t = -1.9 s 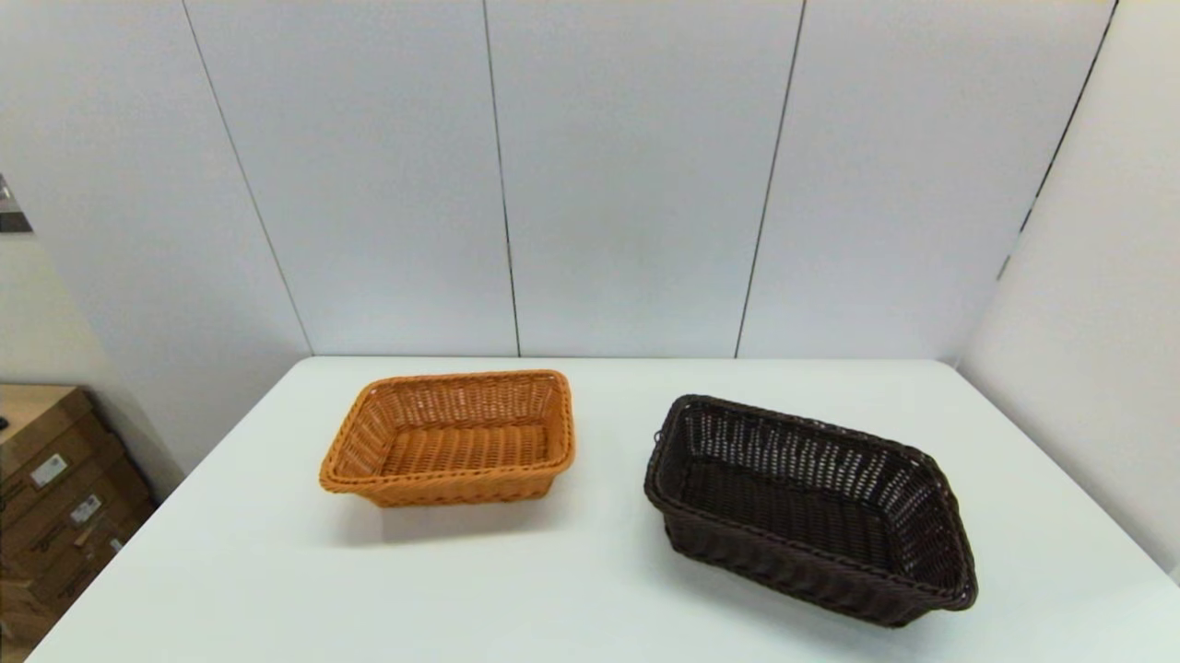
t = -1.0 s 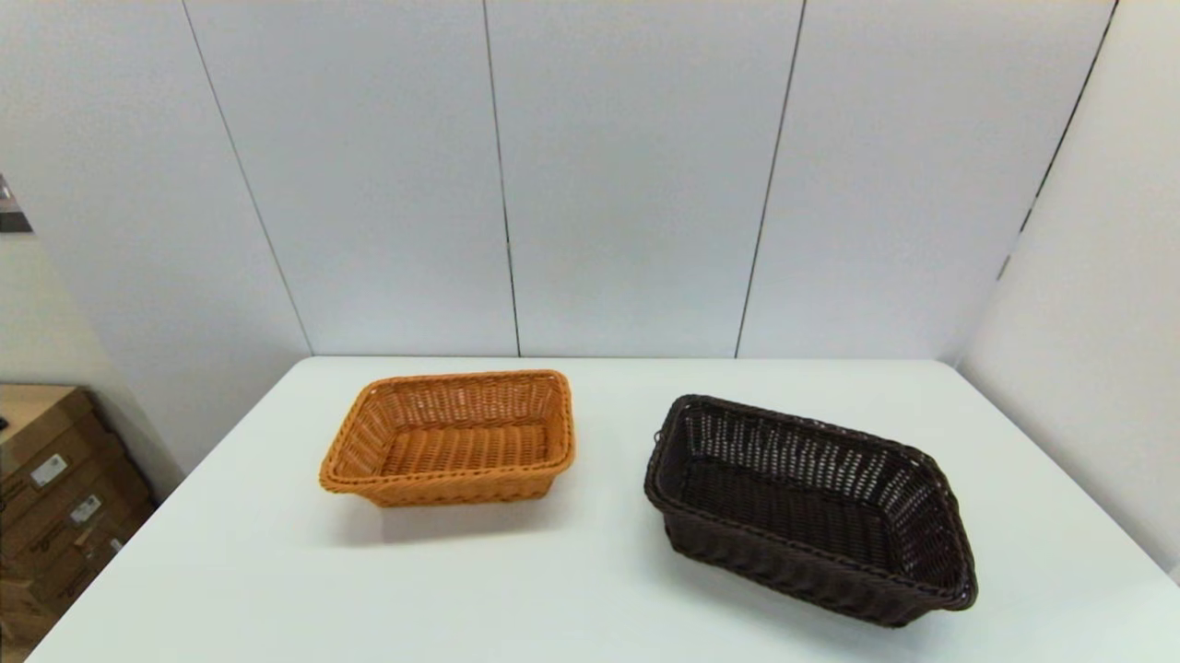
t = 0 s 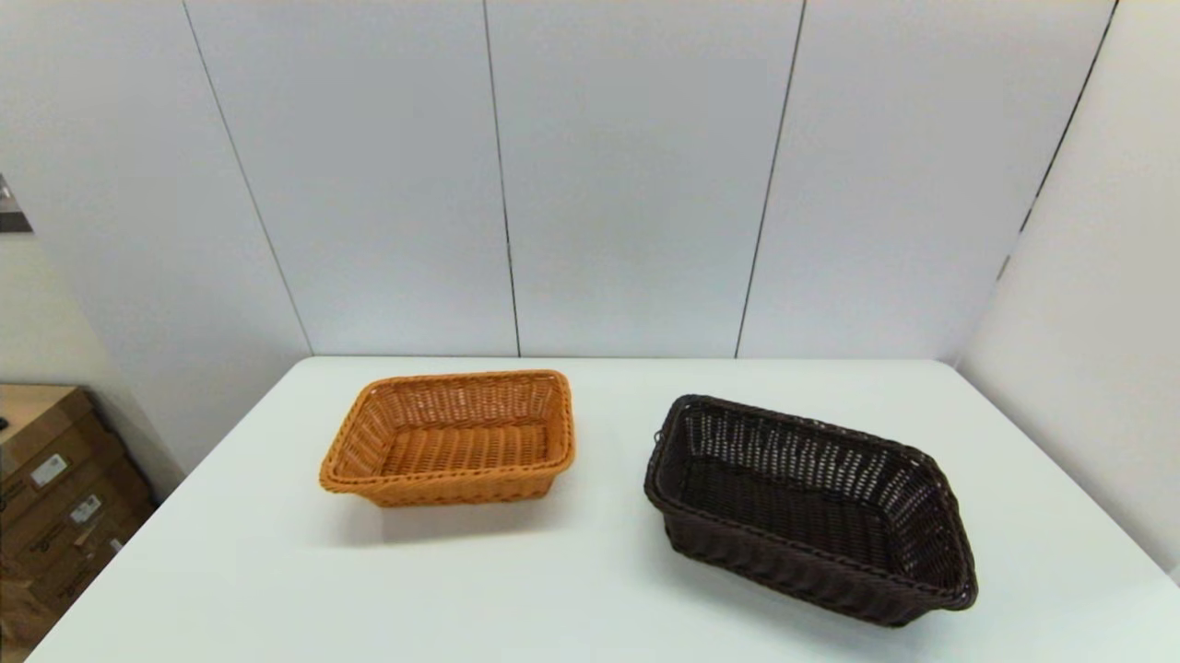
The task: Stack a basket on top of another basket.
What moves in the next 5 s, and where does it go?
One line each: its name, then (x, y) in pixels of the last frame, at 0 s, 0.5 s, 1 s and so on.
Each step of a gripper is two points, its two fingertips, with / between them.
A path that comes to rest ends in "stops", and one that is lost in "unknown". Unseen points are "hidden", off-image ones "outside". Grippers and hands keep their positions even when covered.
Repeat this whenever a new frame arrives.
robot's left gripper: outside outside (107, 505)/(220, 483) (185, 463)/(289, 410) (216, 477)/(310, 433) (254, 488)/(339, 446) (273, 488)/(353, 451) (314, 474)/(387, 441) (326, 477)/(396, 446) (345, 468)/(380, 453) (357, 463)/(367, 459)

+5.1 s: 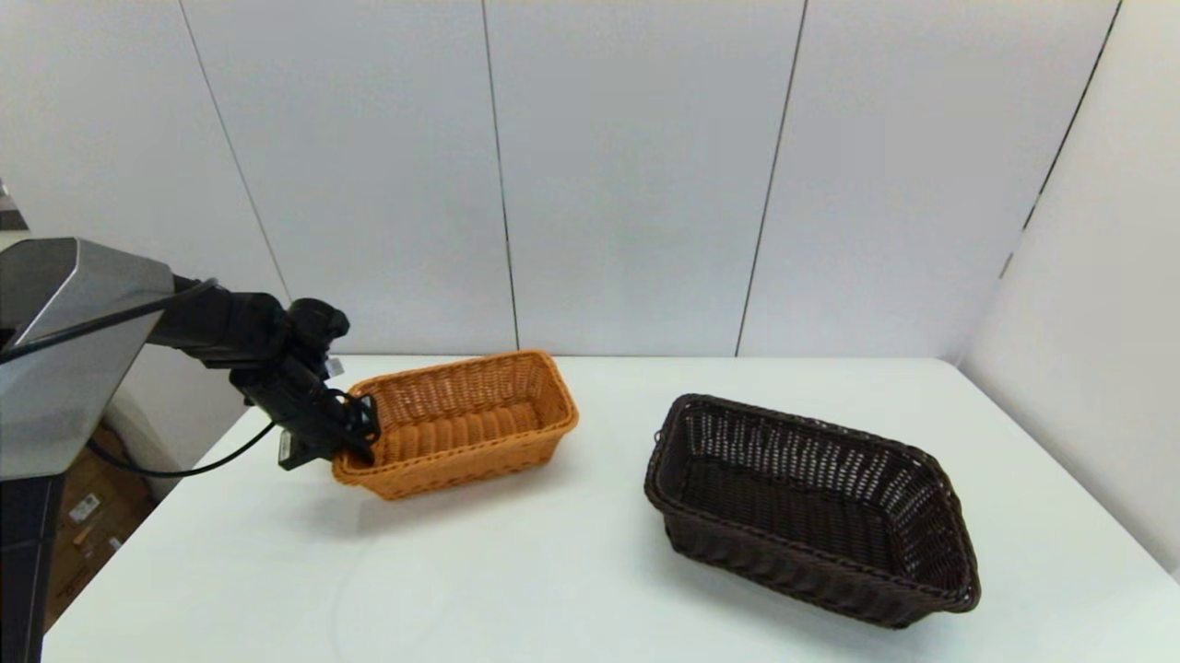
orange wicker basket: (455, 425) (445, 438) (448, 464) (469, 484) (487, 498) (492, 512) (513, 514) (532, 515) (551, 516) stops
dark brown wicker basket: (809, 510) (809, 510) (809, 510) (809, 510) (809, 510) (809, 510) (822, 510) (838, 509) (853, 508) stops
robot's left gripper: (355, 465)/(365, 460) (340, 477)/(351, 473) (334, 498)/(345, 494) (355, 513)/(365, 509) (373, 524)/(383, 521) (381, 535)/(391, 532) (415, 535)/(425, 532) (434, 539)/(444, 537) stops

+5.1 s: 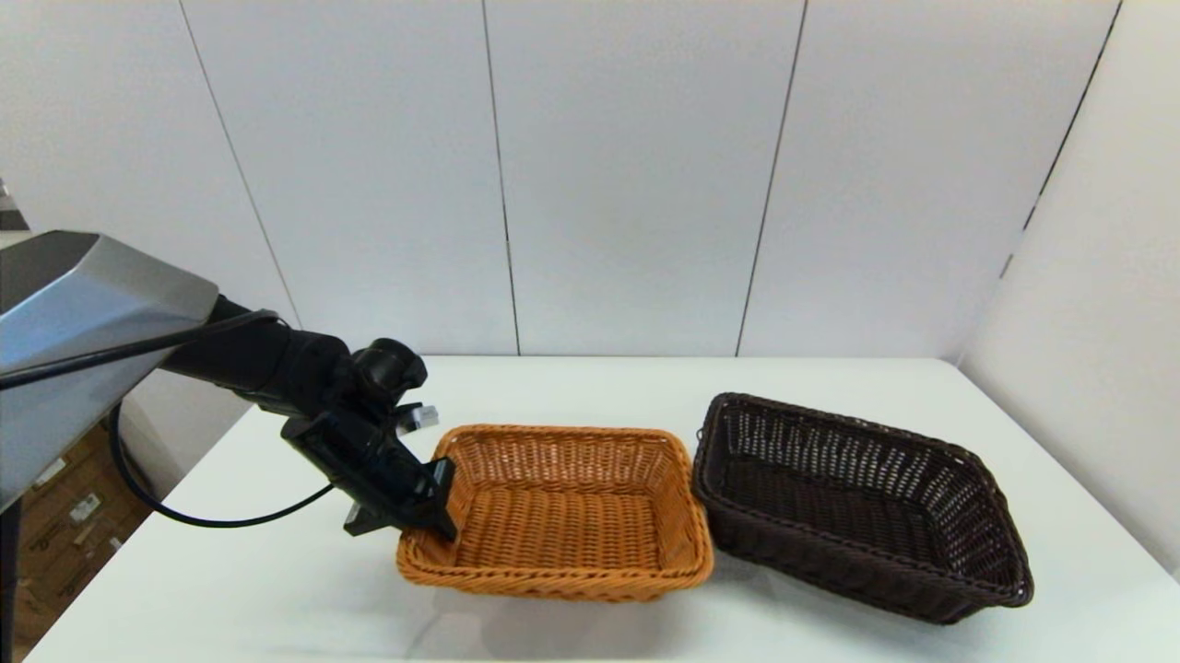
robot's left gripper: (442, 537)/(452, 534) (443, 537)/(453, 534) (444, 535)/(454, 532) (448, 526)/(458, 523) (439, 530)/(467, 522) (417, 505)/(475, 488) (298, 484)/(381, 476) outside outside outside outside

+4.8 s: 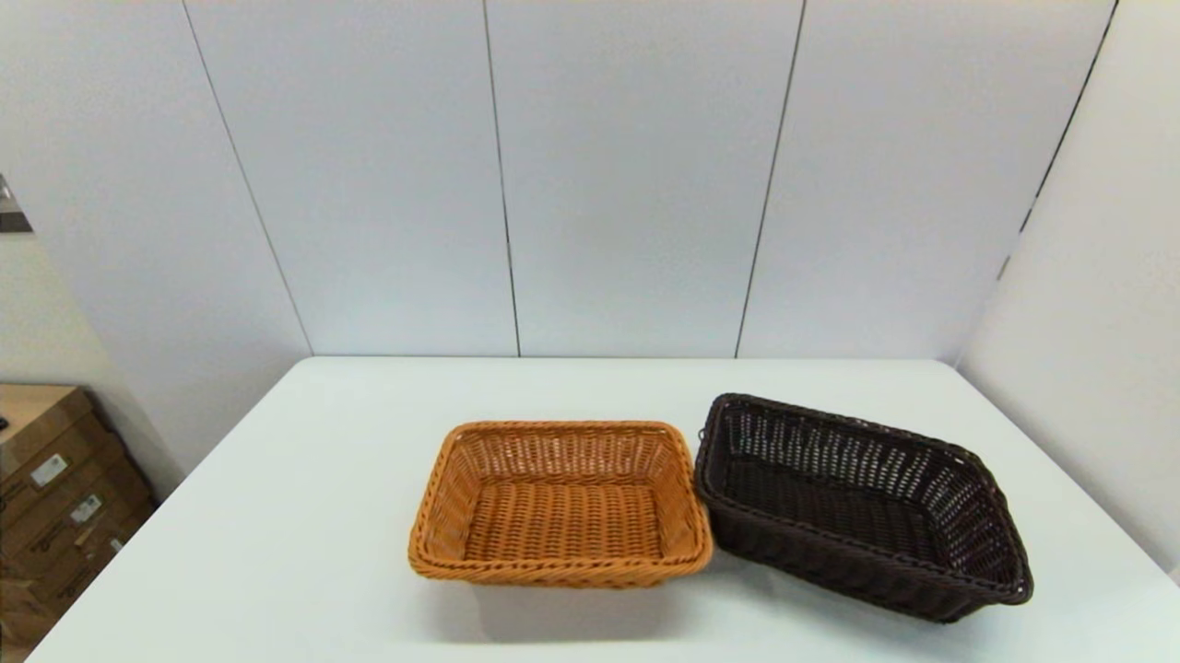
robot's right gripper: outside outside outside outside outside outside outside (1121, 546)/outside (982, 487)/(1085, 488) (915, 454)/(1020, 491) (930, 458)/(1035, 494)

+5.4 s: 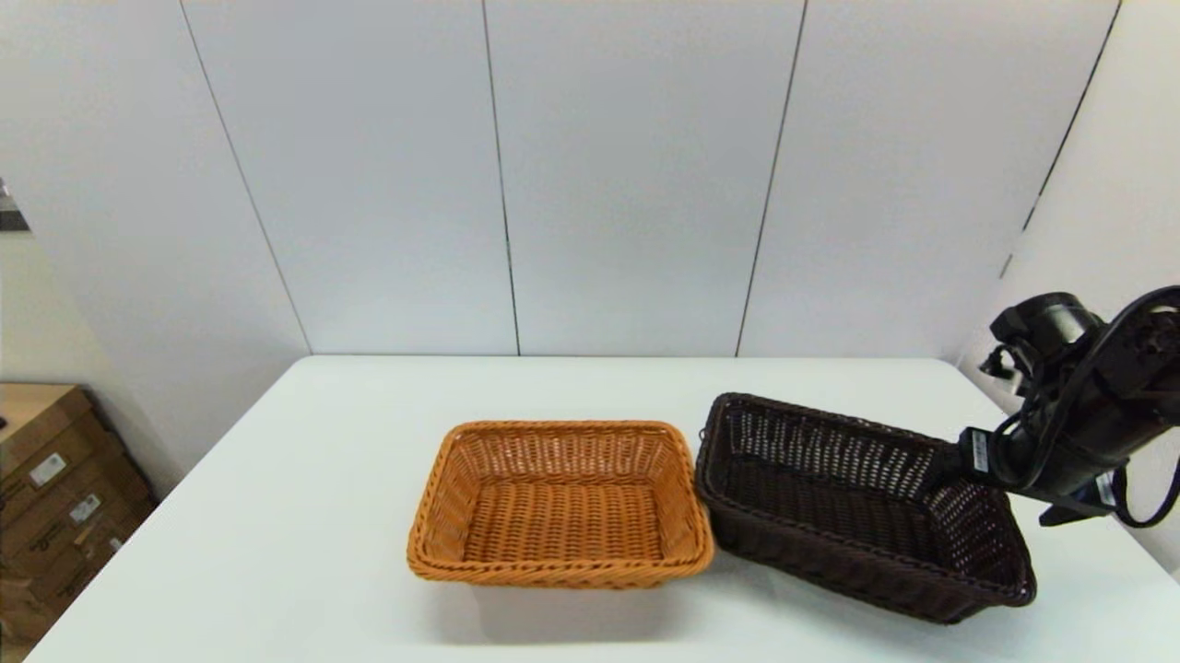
dark brown wicker basket: (861, 508) (861, 508) (861, 508) (861, 506) (877, 482) (907, 442) (913, 430) (883, 427) (782, 456) (680, 453) (602, 452)
robot's right gripper: (930, 486)/(1033, 515) (926, 515)/(1029, 543) (936, 529)/(1014, 550) (967, 533)/(981, 537) (983, 504)/(997, 508) (1025, 438)/(1039, 444) (1015, 428)/(1026, 434) (982, 408)/(991, 414) (880, 429)/(890, 434) (791, 423)/(801, 429) (717, 431)/(728, 436)

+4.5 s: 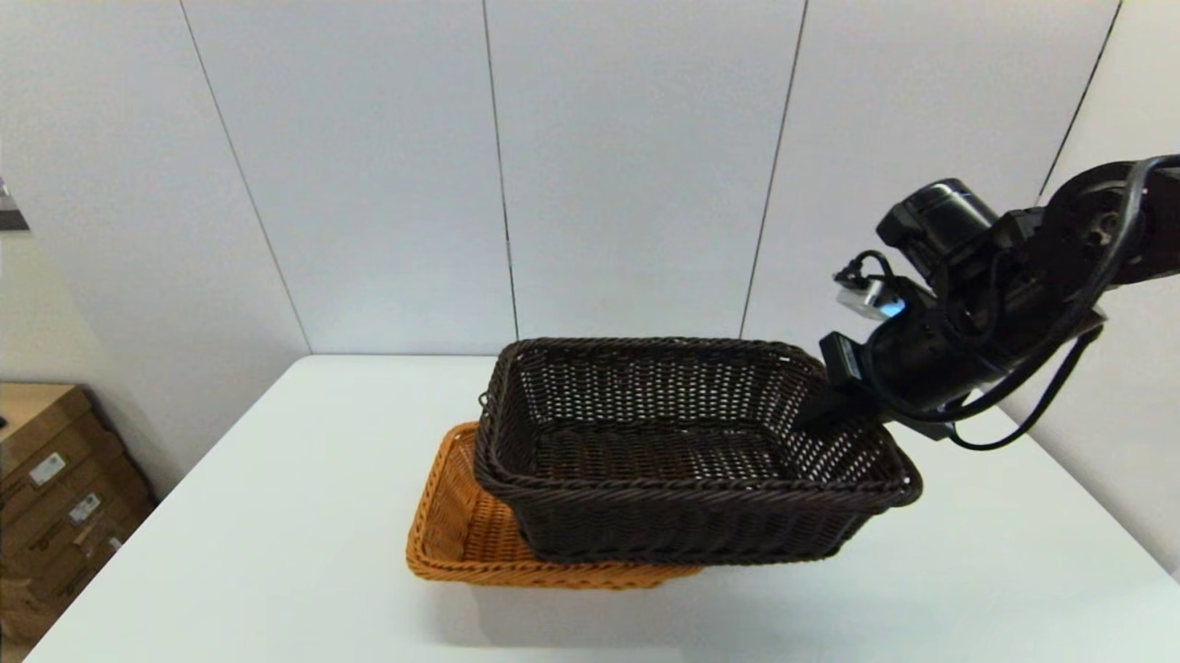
dark brown wicker basket: (686, 453) (605, 451) (557, 470) (543, 462) (538, 454) (537, 458) (548, 454) (554, 451) (553, 454) (553, 464) (553, 475)
robot's right gripper: (796, 424)/(807, 429) (722, 430)/(733, 435) (678, 445)/(689, 450) (662, 433)/(673, 437) (656, 432)/(667, 436) (652, 434)/(663, 438) (660, 433)/(670, 437) (666, 429)/(677, 434) (666, 431)/(677, 435) (666, 440)/(676, 445) (665, 442)/(676, 446)

